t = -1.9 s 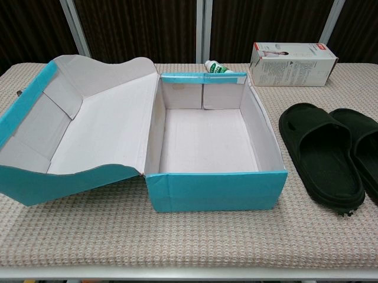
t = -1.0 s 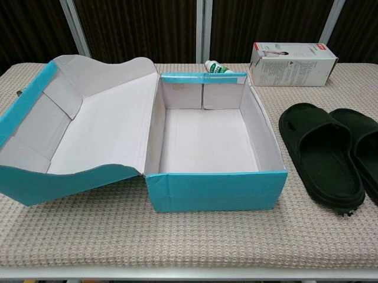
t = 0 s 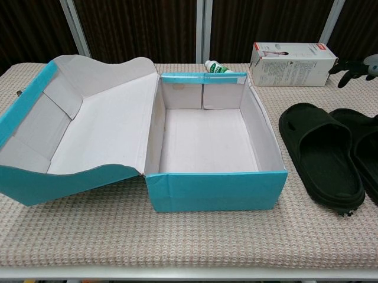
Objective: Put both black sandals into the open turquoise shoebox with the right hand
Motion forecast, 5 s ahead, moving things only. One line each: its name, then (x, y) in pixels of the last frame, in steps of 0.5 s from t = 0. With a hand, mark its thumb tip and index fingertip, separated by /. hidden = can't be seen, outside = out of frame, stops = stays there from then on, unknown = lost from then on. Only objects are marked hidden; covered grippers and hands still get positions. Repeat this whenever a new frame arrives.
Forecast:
black sandal with frayed heel: (321, 157) (320, 157) (320, 157) (320, 157) (319, 157) (319, 144) (328, 122) (311, 76) (256, 68) (211, 83) (188, 100)
five-fingered robot hand: (363, 124)/(329, 73) (336, 127)/(301, 86) (327, 128)/(294, 93) (327, 129)/(291, 98) (325, 128)/(289, 96) (322, 116)/(292, 90) (333, 92)/(304, 71) (324, 39)/(292, 17) (270, 37)/(244, 10) (226, 58)/(207, 25) (204, 75)/(187, 42)

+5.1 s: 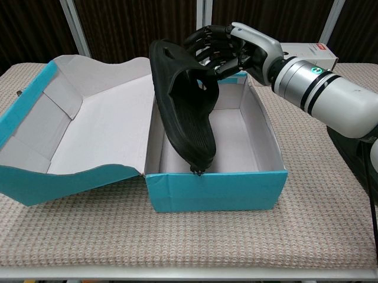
black sandal with frayed heel: (184, 103) (171, 106) (171, 115) (173, 121) (177, 126) (185, 130) (183, 136) stops
five-fingered robot hand: (200, 78)/(183, 45) (187, 83)/(172, 52) (186, 99)/(170, 65) (192, 110)/(175, 74) (196, 117)/(182, 84) (200, 123)/(187, 91) (197, 124)/(181, 85) (193, 121)/(179, 69) (204, 94)/(192, 33) (249, 83)/(234, 18) (331, 111)/(308, 58)

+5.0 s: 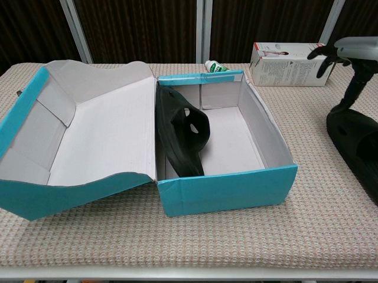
black sandal: (371, 158) (371, 158) (371, 158) (371, 158) (373, 159) (375, 135) (336, 99) (264, 84) (237, 100) (240, 116) (239, 128)
five-fingered robot hand: (331, 111)/(308, 58) (377, 136)/(353, 84) (377, 137)/(345, 96) (377, 138)/(339, 103) (377, 137)/(345, 108) (377, 111)/(353, 82) (348, 67)/(320, 38) (275, 59)/(254, 23) (247, 76)/(228, 41) (246, 92)/(227, 59) (248, 108)/(221, 73)

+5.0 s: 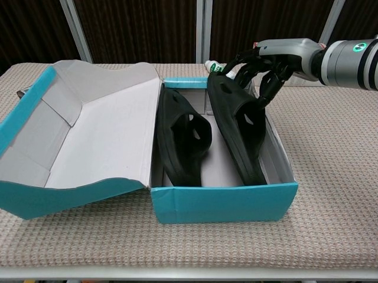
black sandal: (239, 129) (238, 128) (237, 129) (237, 129) (240, 133) (245, 142) stops
five-fingered robot hand: (248, 109)/(220, 74) (244, 101)/(225, 47) (242, 79)/(223, 19) (199, 85)/(183, 38) (198, 102)/(180, 62) (201, 112)/(182, 75) (188, 117)/(168, 77) (191, 129)/(171, 91) (200, 128)/(180, 90) (226, 90)/(206, 43) (291, 68)/(274, 13)

